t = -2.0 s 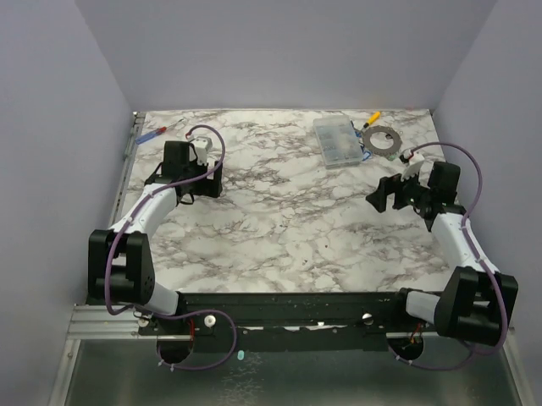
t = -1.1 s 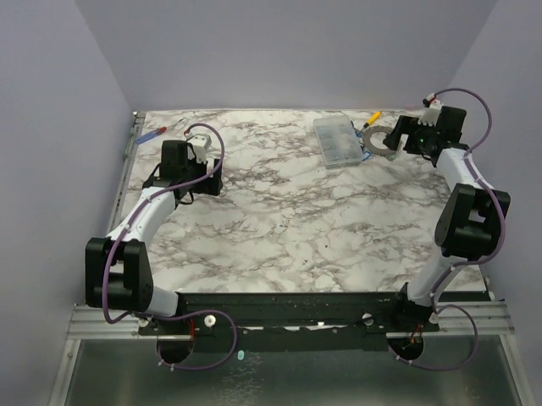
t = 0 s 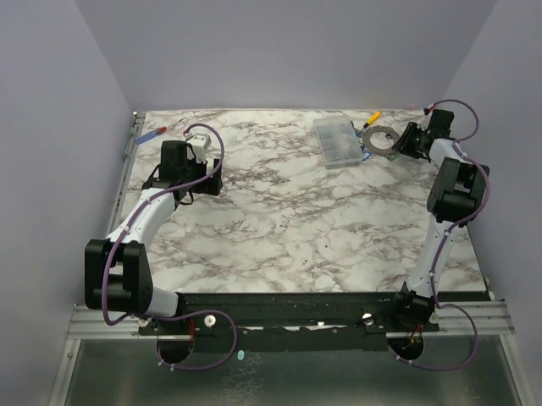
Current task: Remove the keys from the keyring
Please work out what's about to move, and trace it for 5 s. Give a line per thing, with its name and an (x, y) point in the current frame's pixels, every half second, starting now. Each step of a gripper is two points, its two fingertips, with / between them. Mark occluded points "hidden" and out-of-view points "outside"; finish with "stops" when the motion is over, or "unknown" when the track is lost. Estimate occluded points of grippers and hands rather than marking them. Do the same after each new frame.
large metal keyring with keys: (381, 140) (386, 137) (393, 131) (386, 127) (361, 140) (344, 151) hidden hidden (292, 162) (311, 161) (316, 181)
robot's left gripper: (195, 179)/(222, 184) (195, 178)/(222, 184) (195, 178)/(222, 183) (200, 173)/(226, 181) (237, 148)/(258, 167) (300, 142)/(313, 169) (321, 152)/(327, 174) (318, 162)/(319, 164) (305, 161)/(305, 161) (298, 164)/(298, 165) (301, 178)/(301, 179)
robot's right gripper: (393, 148)/(401, 152) (395, 151)/(396, 152) (406, 140)/(406, 140) (408, 124)/(408, 124) (386, 141)/(386, 141) (355, 154)/(355, 154) (344, 160)/(344, 160) (341, 161)/(341, 161) (340, 149)/(350, 146) (343, 170)/(352, 148) (338, 181)/(341, 159)

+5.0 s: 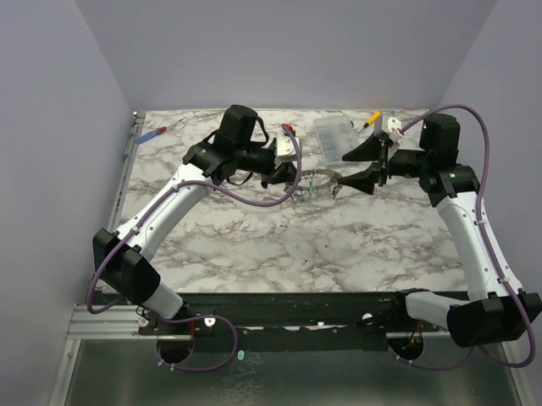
large metal keyring with keys: (316, 181) (312, 182) (313, 178) (318, 149) (308, 148) (302, 152) (301, 152) (300, 152) (301, 154) (285, 172) (280, 191)
robot's left gripper: (301, 178)/(301, 179) (303, 180)/(303, 181) (302, 176)/(302, 182) (284, 146)/(294, 168) (280, 147)/(291, 162) (281, 140)/(292, 156) (287, 147)/(294, 158) (291, 148)/(295, 155) (287, 150)/(288, 151) (280, 155)/(280, 155) (272, 169)/(272, 170)
robot's right gripper: (338, 180)/(342, 158) (325, 186)/(326, 174) (322, 179)/(322, 179) (329, 140)/(329, 140) (315, 144)/(315, 143) (306, 146)/(307, 146) (301, 145)/(302, 144) (299, 146)/(299, 146) (302, 148)/(302, 148) (303, 167)/(305, 164) (297, 187)/(309, 171)

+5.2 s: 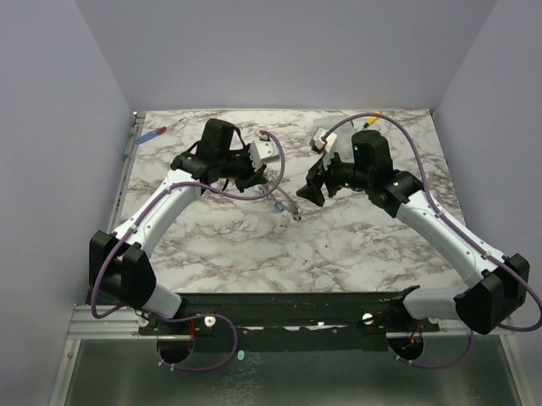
large metal keyring with keys: (281, 200) (275, 224) (284, 233) (283, 232) (284, 235) (281, 237) (277, 239) (285, 233) (290, 230) (287, 229) (284, 229)
robot's left gripper: (266, 179)/(266, 180) (261, 198)/(261, 199) (268, 207)/(267, 208) (280, 198)/(280, 199) (282, 210)/(282, 211) (285, 215)/(285, 216) (285, 216)/(284, 217) (284, 214)/(284, 215) (285, 212)/(285, 214) (286, 209)/(286, 210) (286, 207)/(286, 209)
robot's right gripper: (297, 192)/(309, 171) (294, 206)/(299, 184) (293, 210)/(297, 187) (298, 215)/(298, 198) (297, 215)/(296, 204) (297, 217)/(296, 206) (295, 220)/(294, 209) (294, 220)/(294, 210) (293, 219)/(293, 209) (293, 217)/(293, 206) (293, 213)/(293, 209)

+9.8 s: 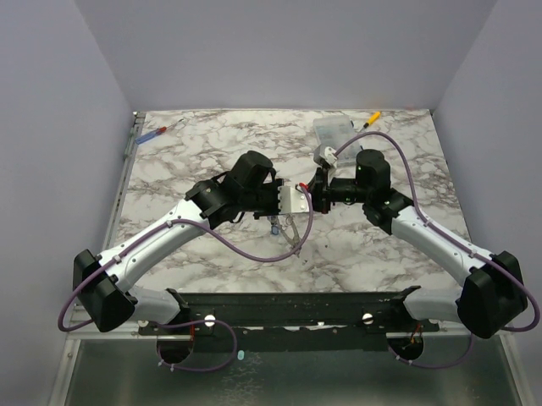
large metal keyring with keys: (288, 228) (291, 225) (287, 222) (288, 223) (289, 233) (278, 230) (279, 236) (287, 239) (289, 237) (290, 228) (292, 224)
robot's right gripper: (290, 201)/(290, 200) (289, 212)/(290, 200) (289, 213)/(289, 202) (287, 216)/(287, 205) (288, 212)/(288, 212) (286, 209)/(286, 208) (286, 212)/(286, 212) (287, 216)/(287, 215) (287, 216)/(287, 216) (290, 213)/(291, 197) (300, 200)/(304, 183)

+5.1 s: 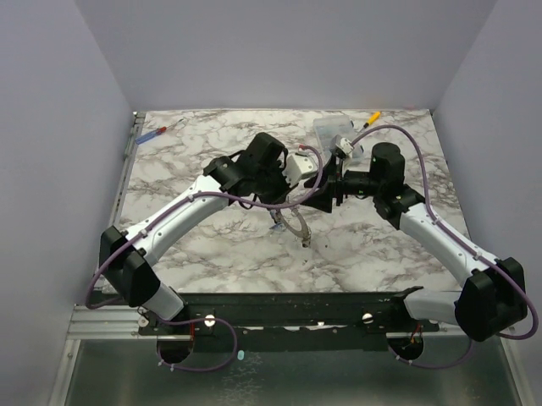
robot's left gripper: (284, 200)/(284, 201) (289, 206)/(290, 207) (294, 209)/(295, 209) (296, 211)/(296, 211) (295, 211)/(296, 211) (296, 211)/(296, 212) (295, 212)/(296, 212) (294, 209)/(294, 210) (293, 209)/(293, 210) (292, 212)/(292, 213) (293, 213)/(293, 214)
robot's right gripper: (300, 200)/(304, 184) (299, 200)/(302, 190) (298, 206)/(300, 201) (297, 207)/(298, 203) stops

